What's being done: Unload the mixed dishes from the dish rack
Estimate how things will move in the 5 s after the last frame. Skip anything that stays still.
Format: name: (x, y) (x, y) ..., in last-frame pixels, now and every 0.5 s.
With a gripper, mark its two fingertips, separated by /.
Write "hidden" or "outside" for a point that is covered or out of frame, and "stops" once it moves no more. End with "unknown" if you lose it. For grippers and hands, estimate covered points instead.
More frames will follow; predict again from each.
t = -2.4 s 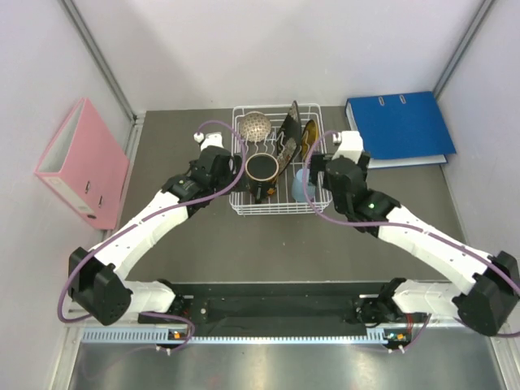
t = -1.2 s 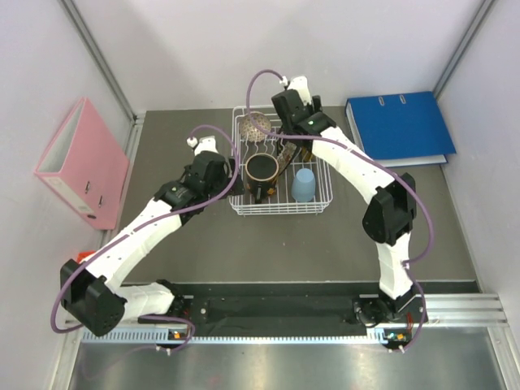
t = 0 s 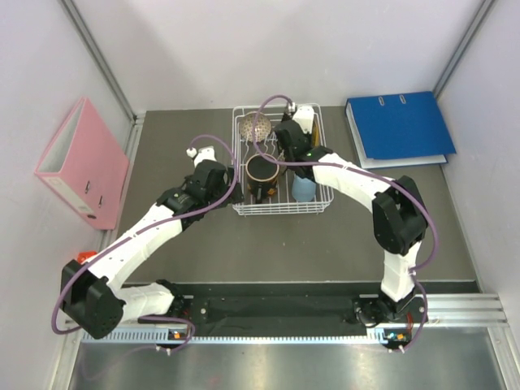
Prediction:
black square floral plate: (288, 137) (287, 136) (288, 136) (290, 133) (298, 132) (275, 156) (268, 153) (257, 149) (249, 154) stops
black mug with orange flowers: (262, 175) (269, 179) (272, 181) (274, 185) stops
robot's left gripper: (213, 199)/(240, 193) (213, 200)/(240, 194) (212, 200)/(240, 194) (213, 200)/(240, 193) (214, 184)/(241, 176) (233, 156)/(255, 151) (228, 161)/(249, 158) (231, 165)/(250, 161) (224, 162)/(238, 158) (224, 161)/(230, 158) (231, 157)/(232, 156)
robot's right gripper: (296, 145)/(299, 145) (300, 145)/(302, 145) (301, 148)/(303, 148) (308, 140)/(311, 140) (320, 135)/(322, 136) (298, 164)/(300, 165) (297, 161)/(298, 161) (282, 153)/(283, 153) (272, 163)/(273, 164) (273, 163)/(274, 164) (271, 159)/(271, 160)

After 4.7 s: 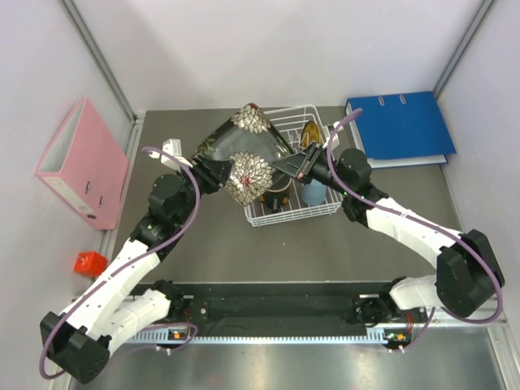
black square floral plate: (246, 153) (248, 152) (225, 152) (173, 140) (193, 147) (200, 149) (199, 150) (198, 154) stops
robot's left gripper: (224, 163)/(233, 160) (232, 158)/(234, 157) (209, 157)/(211, 156) (159, 149)/(160, 146) (189, 157)/(190, 155) (188, 157)/(189, 155) (183, 166)/(187, 157) (172, 181)/(182, 164) (181, 160)/(194, 144) (196, 176)/(212, 162) (197, 187)/(213, 175)
robot's right gripper: (272, 162)/(273, 163) (270, 159)/(275, 165) (304, 144)/(326, 150) (323, 166)/(347, 171) (324, 175)/(349, 178) (323, 177)/(347, 179) (320, 178)/(344, 180) (320, 179)/(344, 181) (325, 159)/(355, 163) (320, 134)/(342, 134) (315, 137)/(333, 135)

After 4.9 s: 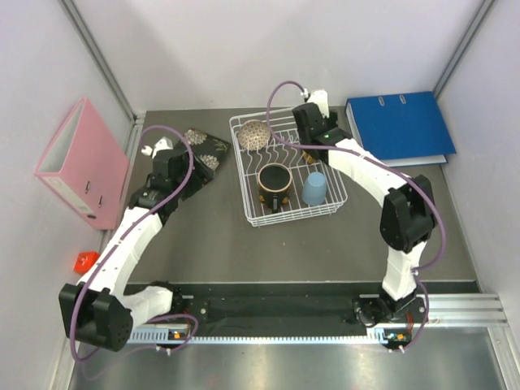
round yellow plate: (310, 142) (310, 142) (310, 142) (310, 141) (312, 139) (296, 128) (273, 159) (253, 166) (246, 163) (230, 164) (195, 158)
robot's left gripper: (196, 185)/(213, 172) (199, 192)/(215, 180) (200, 195)/(216, 183) (201, 196)/(217, 184) (201, 196)/(218, 184) (202, 192)/(218, 180) (225, 168)/(238, 156) (236, 165)/(244, 158) (240, 163)/(241, 163) (217, 162)/(218, 161) (189, 161)/(190, 159)
robot's right gripper: (313, 136)/(332, 134) (313, 137)/(329, 135) (312, 139)/(321, 138) (317, 140)/(318, 140) (320, 138)/(321, 138) (312, 129)/(313, 129) (289, 160)/(289, 160) (268, 167)/(268, 167) (262, 164)/(263, 165) (282, 158)/(307, 161) (300, 167)/(328, 167)

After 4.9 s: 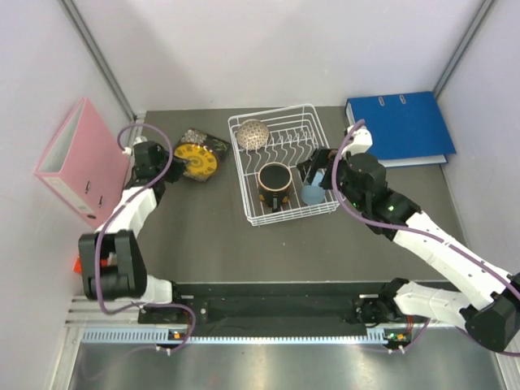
round yellow plate: (195, 160) (199, 146) (196, 144) (198, 150) (197, 155) (194, 158) stops
robot's left gripper: (188, 163)/(189, 161) (192, 150)/(193, 148) (189, 148)/(190, 146) (188, 161)/(196, 150) (178, 168)/(193, 151) (169, 172)/(186, 154) (197, 154)/(218, 138) (208, 178)/(232, 165) (209, 186)/(233, 174) stops
robot's right gripper: (299, 164)/(327, 165) (303, 170)/(331, 169) (302, 172)/(330, 170) (300, 172)/(328, 170) (298, 174)/(325, 172) (297, 175)/(324, 173) (308, 170)/(338, 171) (316, 169)/(347, 171) (306, 183)/(335, 182) (301, 186)/(329, 184) (305, 182)/(323, 182)

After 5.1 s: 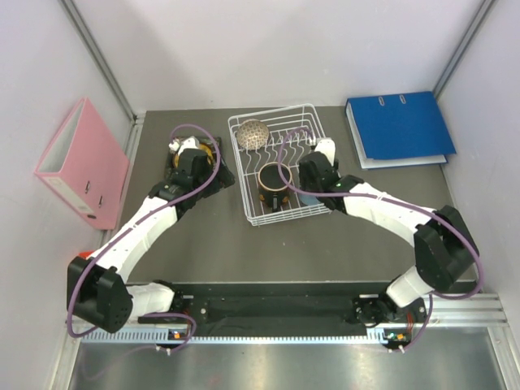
light blue cup: (310, 188) (313, 159) (297, 157) (284, 159) (267, 167) (261, 170) (227, 167) (165, 182) (156, 193) (154, 182) (154, 181)
robot's left gripper: (209, 189)/(233, 177) (208, 186)/(232, 175) (239, 168)/(250, 163) (248, 166)/(250, 163) (253, 169)/(254, 165) (254, 168)/(254, 168) (222, 136)/(222, 136) (170, 180)/(171, 180) (164, 184)/(164, 184) (161, 175)/(161, 175) (148, 177)/(168, 160)
robot's right gripper: (306, 182)/(324, 182) (315, 154)/(334, 154) (309, 152)/(315, 155) (300, 154)/(300, 156) (276, 162)/(279, 164) (274, 163)/(276, 165) (285, 151)/(308, 152) (305, 174)/(334, 174) (304, 177)/(332, 177) stops

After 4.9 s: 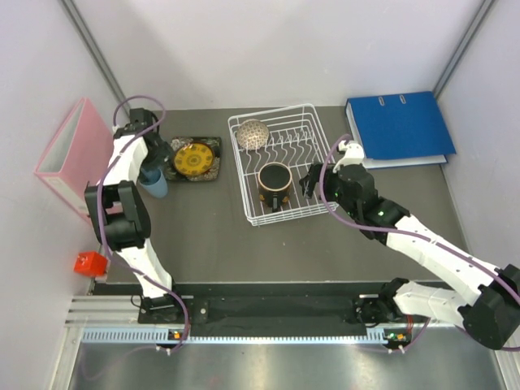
black mug with orange flowers: (275, 185) (275, 185) (275, 185) (275, 185) (275, 185) (276, 186) (280, 181) (292, 160) (311, 151) (305, 159) (303, 144)
robot's left gripper: (148, 180)/(169, 163) (178, 156)/(203, 139) (193, 179)/(219, 166) (193, 184)/(217, 170) (193, 189)/(217, 175) (193, 191)/(218, 177) (194, 191)/(218, 177) (202, 187)/(225, 173) (236, 160)/(246, 155) (250, 162)/(256, 157) (266, 179)/(271, 175)
robot's right gripper: (301, 180)/(329, 180) (296, 184)/(324, 183) (267, 194)/(294, 184) (262, 208)/(285, 201) (261, 204)/(277, 201) (270, 202)/(272, 202) (284, 198)/(287, 198) (287, 183)/(290, 183) (306, 153)/(306, 154) (302, 162)/(302, 163) (299, 145)/(299, 146)

